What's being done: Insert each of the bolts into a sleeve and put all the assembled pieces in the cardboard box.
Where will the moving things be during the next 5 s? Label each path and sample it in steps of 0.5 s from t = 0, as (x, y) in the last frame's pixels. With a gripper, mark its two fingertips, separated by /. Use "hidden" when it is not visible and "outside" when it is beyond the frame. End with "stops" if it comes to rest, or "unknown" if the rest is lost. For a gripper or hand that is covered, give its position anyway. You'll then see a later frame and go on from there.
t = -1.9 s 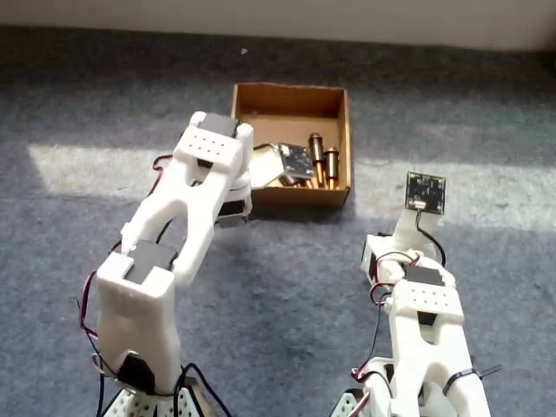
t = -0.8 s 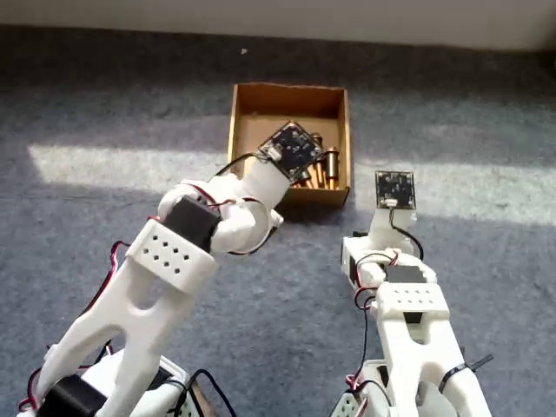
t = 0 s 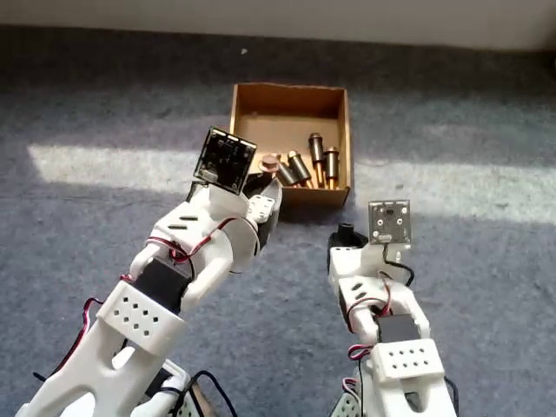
copper bolt: (270, 171) (261, 165) (271, 171) (281, 177) (290, 183) (285, 184) (280, 186) (284, 198) (289, 212) (306, 217) (341, 210)
black sleeve: (346, 233) (330, 214) (322, 218) (313, 222) (305, 227) (301, 226) (298, 224) (298, 224) (299, 224) (309, 222) (340, 212)
left gripper: (265, 174)/(276, 178) (259, 166)/(275, 168) (266, 169)/(283, 170) (274, 172)/(291, 173) (281, 175)/(300, 175) (275, 175)/(293, 175) (269, 176)/(287, 175) (275, 190)/(293, 191) (280, 203)/(299, 204) (282, 209)/(311, 217) (249, 196)/(285, 203)
right gripper: (336, 235)/(354, 234) (318, 212)/(340, 210) (310, 218)/(330, 211) (301, 224)/(320, 212) (293, 229)/(310, 213) (289, 227)/(307, 211) (285, 225)/(303, 210) (286, 225)/(303, 209) (289, 226)/(305, 210) (300, 223)/(317, 206) (330, 207)/(352, 200)

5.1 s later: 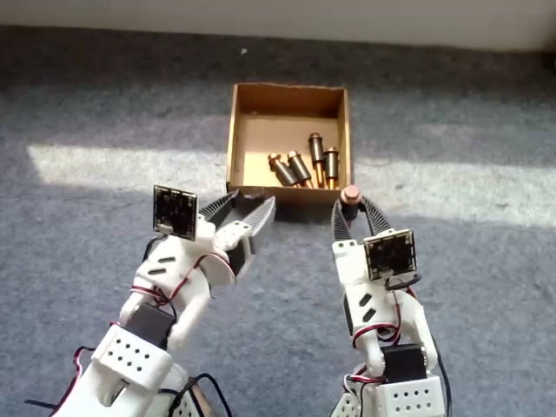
copper bolt: (350, 208) (351, 208) (351, 208) (351, 209) (351, 214) (346, 204) (329, 163) (314, 139) (306, 153) (297, 165) (297, 165)
black sleeve: (349, 209) (350, 209) (350, 210) (350, 211) (350, 217) (346, 207) (329, 166) (313, 140) (304, 151) (293, 159) (293, 159)
assembled bolt and sleeve: (286, 173) (286, 173) (286, 173) (286, 173) (286, 173) (286, 173) (286, 173) (286, 173) (283, 174) (271, 182) (271, 182)
assembled bolt and sleeve: (301, 169) (301, 169) (301, 169) (301, 169) (301, 169) (301, 169) (301, 169) (300, 169) (298, 170) (288, 175) (288, 175)
left gripper: (238, 191)/(275, 197) (183, 211)/(217, 208) (168, 212)/(173, 212) (157, 200)/(161, 200) (157, 225)/(162, 225) (156, 255)/(162, 255) (156, 263)/(162, 263) stops
right gripper: (338, 202)/(361, 198) (339, 201)/(363, 197) (339, 202)/(362, 199) (339, 203)/(362, 200) (338, 208)/(362, 206) (333, 201)/(356, 198) (317, 164)/(339, 161) (305, 141)/(323, 137) (300, 153)/(317, 148) (295, 161)/(316, 152) (307, 139)/(322, 136)

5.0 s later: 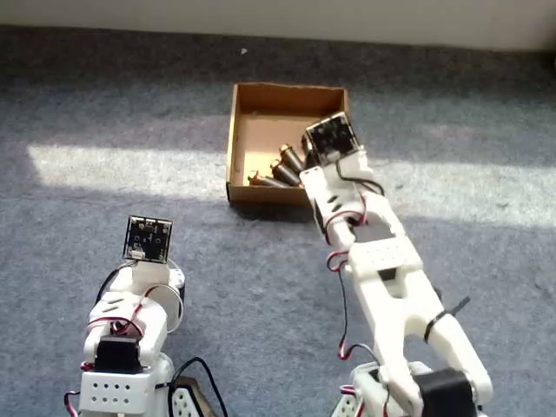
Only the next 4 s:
left gripper: (156, 263)/(162, 263) (156, 263)/(162, 263) (156, 263)/(162, 263) (156, 263)/(162, 263) (156, 264)/(162, 264) (156, 266)/(162, 266) (156, 268)/(162, 268) (158, 298)/(164, 298) (158, 304)/(164, 304)
right gripper: (307, 139)/(322, 136) (323, 176)/(330, 175) (326, 202)/(333, 200) (329, 227)/(336, 226) (334, 252)/(340, 250) (345, 274)/(351, 273) (355, 296)/(361, 295) stops

